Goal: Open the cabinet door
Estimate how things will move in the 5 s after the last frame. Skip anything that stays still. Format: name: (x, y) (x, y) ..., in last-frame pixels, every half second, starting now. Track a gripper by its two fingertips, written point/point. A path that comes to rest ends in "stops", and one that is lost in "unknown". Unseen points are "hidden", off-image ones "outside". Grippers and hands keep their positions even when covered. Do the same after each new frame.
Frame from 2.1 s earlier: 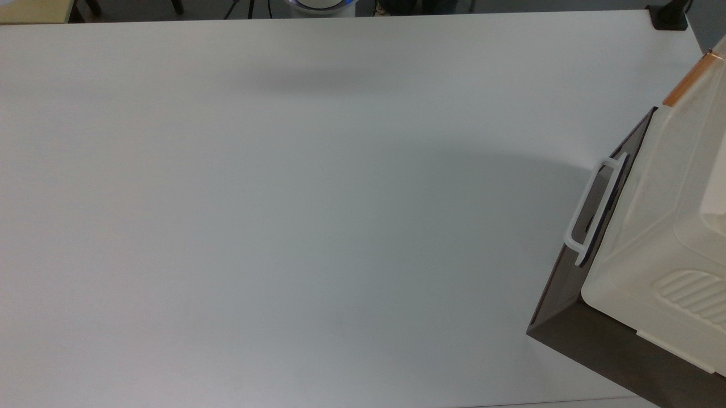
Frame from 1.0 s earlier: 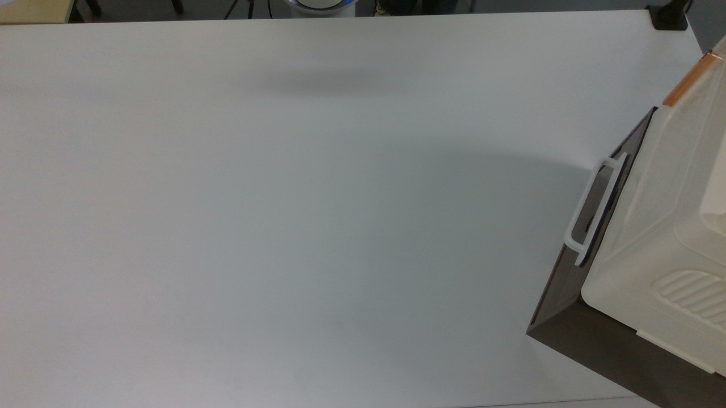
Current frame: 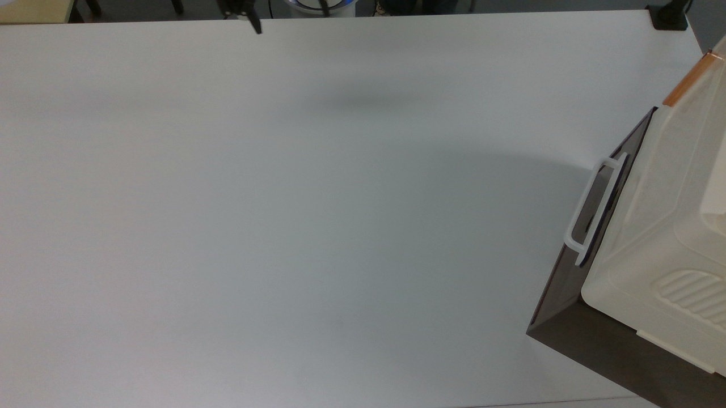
black robot gripper: (259, 32)/(327, 15) (365, 46)/(426, 20) (481, 74)/(532, 37) (560, 86)/(602, 48) (600, 93)/(637, 55) (637, 90)/(666, 56) (669, 89)/(690, 64) (671, 93)/(687, 72) (674, 93)/(685, 75) (676, 91)/(686, 74) (672, 86)/(682, 73)

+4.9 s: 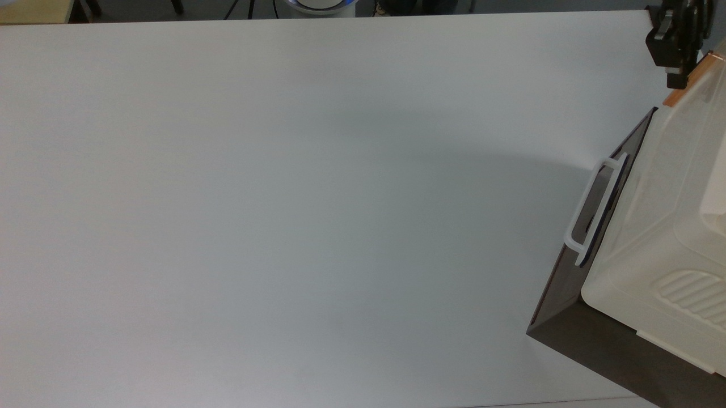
black robot gripper: (677, 87)/(686, 73) (658, 82)/(667, 75) (655, 81)/(668, 69) (667, 84)/(680, 74) (670, 83)/(682, 74) (666, 86)/(681, 74) (667, 89)/(684, 74) (673, 89)/(687, 75) stops

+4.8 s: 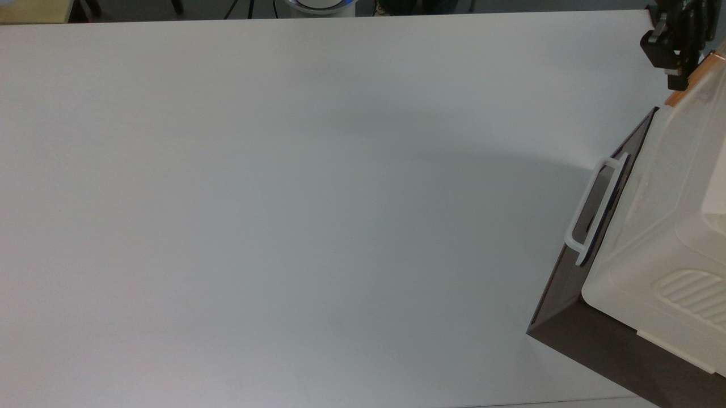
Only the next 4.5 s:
cream cabinet door with orange handle: (665, 154) (664, 152) (655, 144) (628, 138) (608, 138) (597, 140) (592, 142) stops
black robot gripper: (677, 88)/(689, 75) (670, 85)/(681, 70) (642, 75)/(654, 62) (572, 64)/(581, 57) (473, 75)/(508, 61) (379, 58)/(435, 43) (280, 29)/(348, 21) (209, 8)/(279, 8) outside outside

